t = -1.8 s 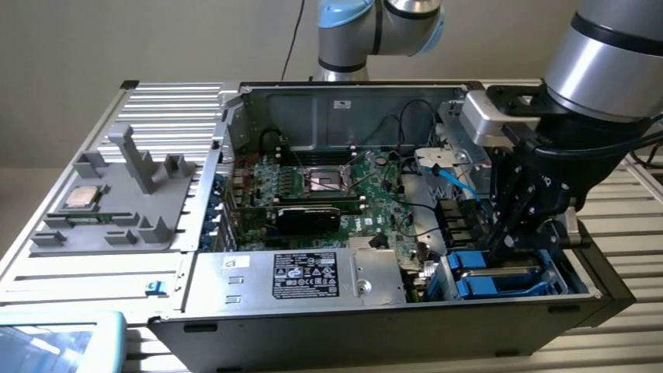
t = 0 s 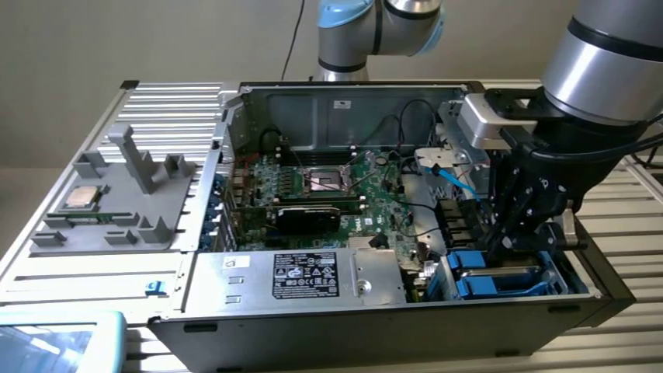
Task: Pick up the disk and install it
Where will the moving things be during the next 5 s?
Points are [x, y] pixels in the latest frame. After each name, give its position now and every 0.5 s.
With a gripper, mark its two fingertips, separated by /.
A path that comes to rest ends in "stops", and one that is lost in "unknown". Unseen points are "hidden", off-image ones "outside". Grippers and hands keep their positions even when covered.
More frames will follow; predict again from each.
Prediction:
gripper: [498, 245]/[500, 249] [497, 245]/[500, 249] [497, 245]/[500, 250] [497, 246]/[499, 251] [497, 247]/[499, 251] [497, 247]/[499, 251] [496, 244]/[501, 252] [502, 234]/[508, 245] [514, 221]/[521, 232] [525, 213]/[532, 224] [525, 213]/[532, 224]

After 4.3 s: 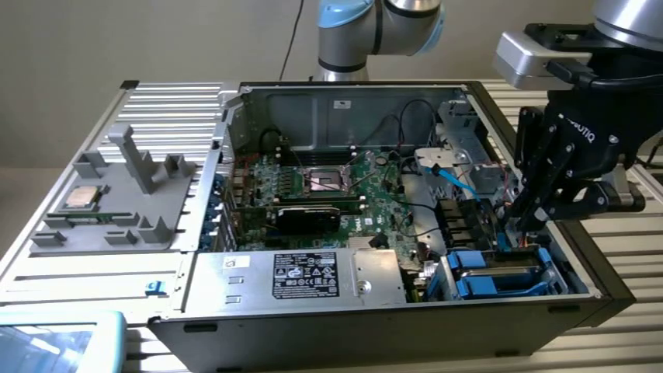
gripper: [522, 215]/[529, 226] [525, 213]/[532, 224] [525, 213]/[532, 224] [525, 213]/[532, 224] [528, 217]/[529, 220] [528, 218]/[528, 219] [528, 218]/[528, 219] [527, 218]/[527, 219] [524, 215]/[525, 216] [521, 211]/[521, 211] [519, 209]/[520, 209]

